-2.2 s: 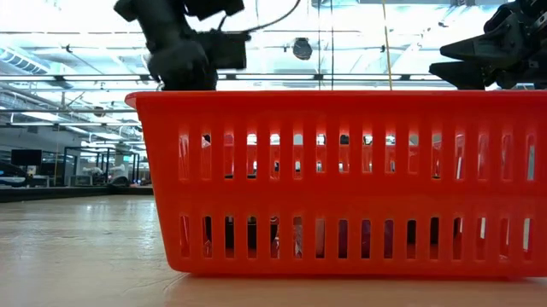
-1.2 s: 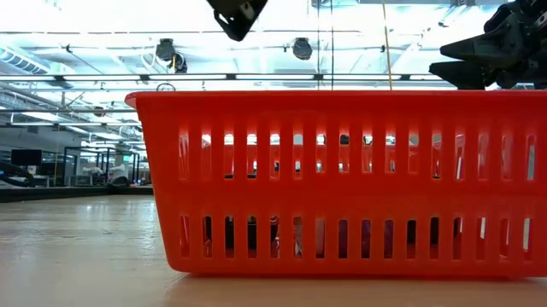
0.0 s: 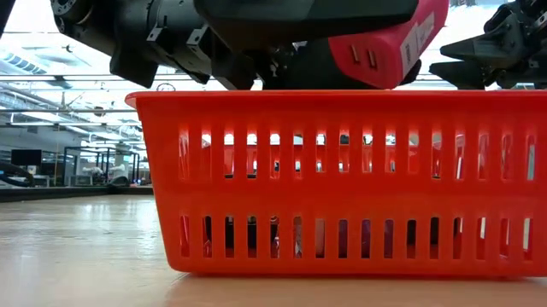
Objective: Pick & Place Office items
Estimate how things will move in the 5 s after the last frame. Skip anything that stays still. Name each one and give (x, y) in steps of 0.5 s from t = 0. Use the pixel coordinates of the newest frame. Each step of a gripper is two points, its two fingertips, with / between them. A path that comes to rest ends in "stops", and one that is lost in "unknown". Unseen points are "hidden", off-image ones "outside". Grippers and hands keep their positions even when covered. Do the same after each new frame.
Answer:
pink plastic office gadget: (386, 34) (404, 101) (435, 206) (439, 214) stops
robot's left gripper: (404, 65)/(396, 11) (404, 73)/outside (403, 89)/(400, 6) (394, 20)/outside (292, 87)/(292, 72) (275, 149)/(283, 149) (279, 191)/(287, 187) (288, 168)/(295, 161) (267, 168)/(280, 166) (252, 178)/(264, 179) (253, 176)/(260, 177)

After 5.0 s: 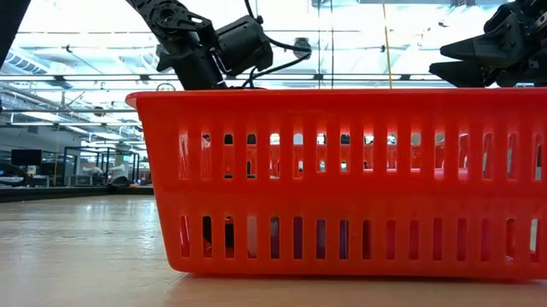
robot's left gripper: (253, 176)/(260, 177) (259, 199)/(266, 198) (278, 190)/(285, 184) (324, 149)/(330, 136) (303, 159)/(308, 167) (300, 175)/(288, 191) (313, 198)/(305, 215) (304, 197)/(303, 208) (291, 209)/(290, 217) (284, 186)/(285, 188) (310, 50)/(306, 31)

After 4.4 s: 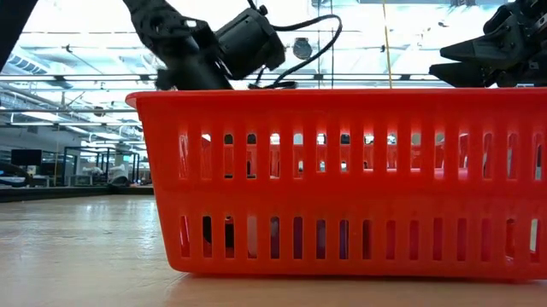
green pencil sharpener: hidden (273, 67) (299, 61) (318, 67) (304, 151) (301, 167) stops
robot's left gripper: (285, 201)/(286, 206) (303, 77)/(302, 64) (345, 55)/(341, 26) (367, 69)/(364, 33) (353, 93)/(351, 36) (249, 1)/outside outside (173, 56)/(164, 31) (152, 70)/(145, 51) (142, 67)/(131, 46) (143, 66)/(131, 44)

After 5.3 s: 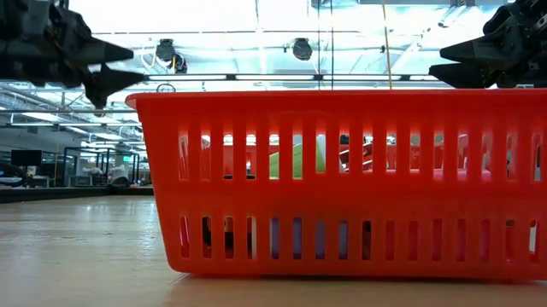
robot's left gripper: (146, 75)/(135, 54) (147, 90)/(136, 73) (146, 98)/(136, 78) stops

